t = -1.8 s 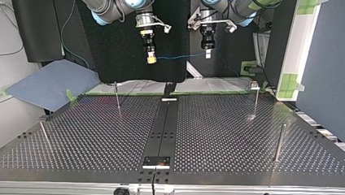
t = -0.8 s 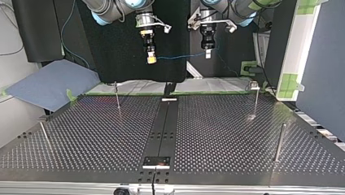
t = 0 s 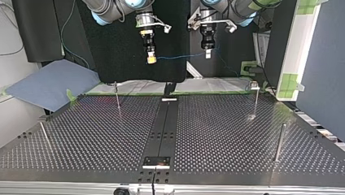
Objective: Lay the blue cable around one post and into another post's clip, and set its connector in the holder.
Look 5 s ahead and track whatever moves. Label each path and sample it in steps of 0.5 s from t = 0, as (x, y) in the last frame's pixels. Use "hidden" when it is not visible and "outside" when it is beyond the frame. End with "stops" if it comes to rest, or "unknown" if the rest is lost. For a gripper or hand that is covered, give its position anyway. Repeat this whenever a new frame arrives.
blue cable: (198, 54) (198, 54) (199, 52) (199, 52) (197, 53) (196, 56) (195, 66) (200, 79) (213, 90) (226, 101) (243, 105)
robot's left gripper: (208, 57) (208, 57) (208, 56) (208, 56) (208, 56) (200, 60) (209, 70) (229, 84) (249, 95) (273, 105) (306, 114)
robot's right gripper: (152, 59) (152, 59) (155, 51) (155, 51) (155, 51) (148, 54) (144, 63) (146, 76) (145, 87) (149, 98) (163, 98)

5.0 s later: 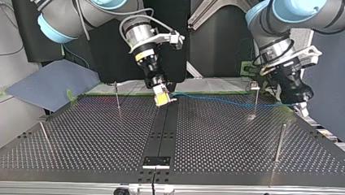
blue cable: (243, 105) (250, 113) (255, 123) (257, 129) (249, 133) (236, 134) (229, 133) (223, 130) (218, 127) (212, 124) (210, 116)
robot's left gripper: (304, 114) (316, 129) (331, 148) (341, 152) (323, 155) (301, 151) (295, 147) (293, 144) (293, 140) stops
robot's right gripper: (163, 98) (167, 102) (171, 110) (172, 115) (164, 122) (154, 125) (147, 121) (140, 111) (128, 106) (117, 97) (111, 83)

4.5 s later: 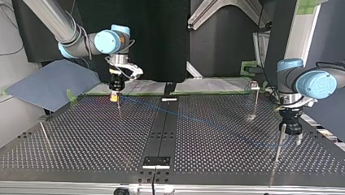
blue cable: (211, 123) (210, 115) (209, 107) (207, 100) (203, 99) (200, 97) (198, 96) (199, 96) (201, 96) stops
robot's left gripper: (291, 140) (291, 140) (291, 140) (291, 140) (291, 140) (290, 140) (287, 140) (272, 134) (263, 123) (261, 104) (274, 104)
robot's right gripper: (116, 96) (111, 82) (110, 66) (105, 50) (97, 56) (89, 56) (81, 59) (84, 61) stops

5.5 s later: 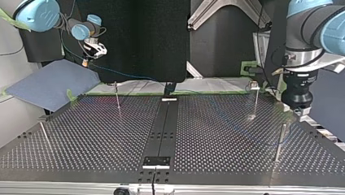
robot's left gripper: (295, 114) (296, 121) (299, 127) (291, 119) (284, 110) (290, 105) (304, 98) (310, 97) (310, 97) (310, 98) (307, 98)

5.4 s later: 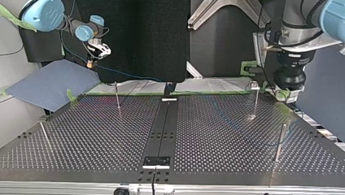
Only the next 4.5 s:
robot's left gripper: (286, 94) (240, 86) (206, 70) (186, 62) (174, 60) (165, 69) (166, 81) (159, 88) (158, 86) (158, 81)
robot's right gripper: (92, 64) (92, 64) (93, 64) (94, 63) (95, 65) (98, 68) stops

